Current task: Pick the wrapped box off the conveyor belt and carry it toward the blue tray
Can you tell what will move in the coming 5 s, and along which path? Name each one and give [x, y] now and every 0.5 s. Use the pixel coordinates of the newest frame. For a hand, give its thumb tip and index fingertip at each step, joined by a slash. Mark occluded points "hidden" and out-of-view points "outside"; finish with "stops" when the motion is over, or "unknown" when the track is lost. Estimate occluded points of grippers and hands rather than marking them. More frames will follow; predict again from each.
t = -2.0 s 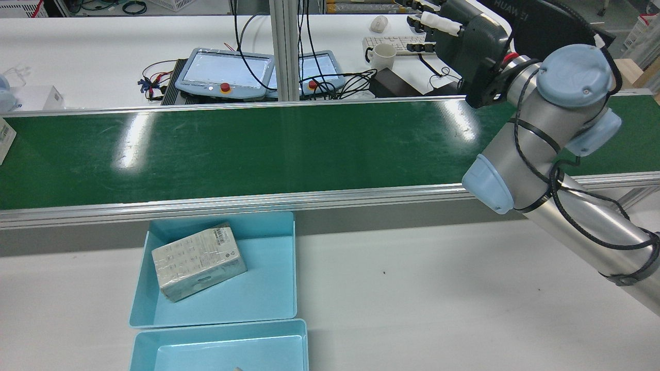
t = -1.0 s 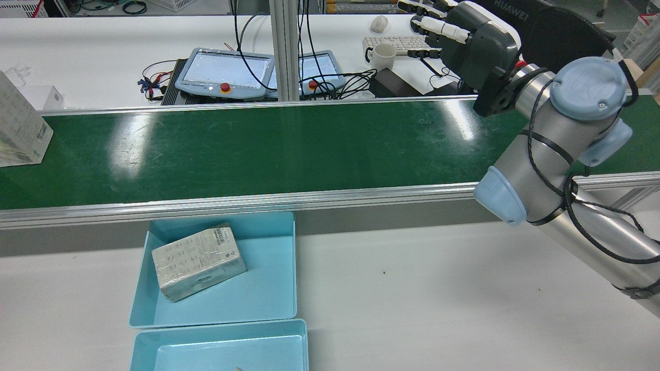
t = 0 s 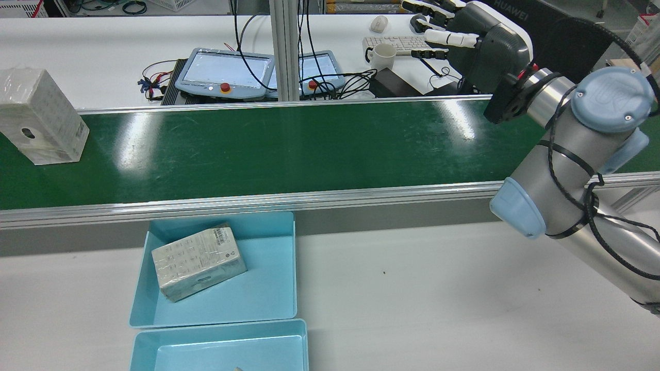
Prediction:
white plastic-wrapped box: [40, 116] [55, 115] [75, 114] [94, 114] [114, 113] [134, 112] [154, 111] [173, 110] [192, 109] [210, 109] [230, 108]
five-fingered robot hand: [425, 35]/[402, 2] [422, 46]/[400, 4] [456, 29]/[441, 6] [459, 25]/[446, 3] [456, 25]/[443, 1] [441, 33]/[427, 3] [405, 37]/[409, 2] [411, 35]/[406, 6] [397, 65]/[394, 11] [389, 76]/[381, 8] [380, 79]/[373, 17]

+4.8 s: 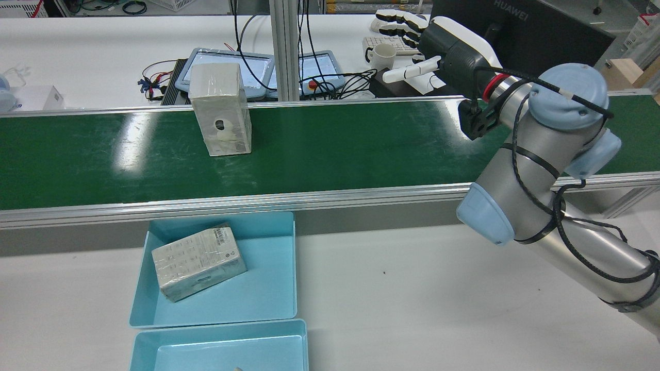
white plastic-wrapped box: [221, 108] [241, 107] [261, 107] [280, 106] [299, 105] [317, 105] [335, 104] [351, 104] [358, 108] [345, 103] [302, 137]
five-fingered robot hand: [384, 77]/[376, 13] [375, 82]/[369, 22] [366, 87]/[362, 31] [360, 92]/[356, 39] [357, 97]/[353, 47] [354, 103]/[348, 54] [350, 108]/[344, 60] [350, 108]/[351, 61] [353, 99]/[358, 65] [349, 76]/[351, 57] [312, 102]/[307, 80]

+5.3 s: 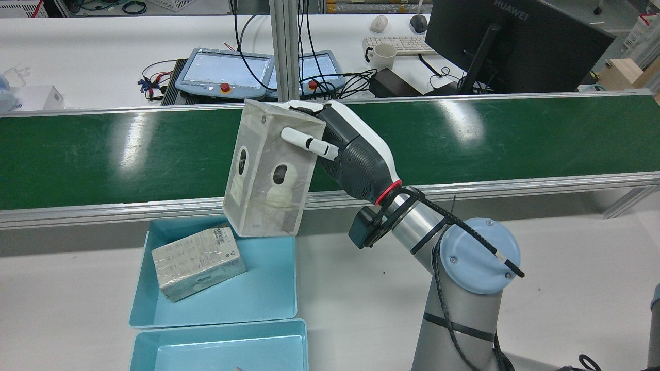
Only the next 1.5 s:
white plastic-wrapped box: [272, 168] [254, 223] [252, 223] [238, 224]
five-fingered robot hand: [283, 133]/[274, 105] [251, 203]/[242, 155] [244, 246]/[228, 166] [236, 248]/[221, 170]

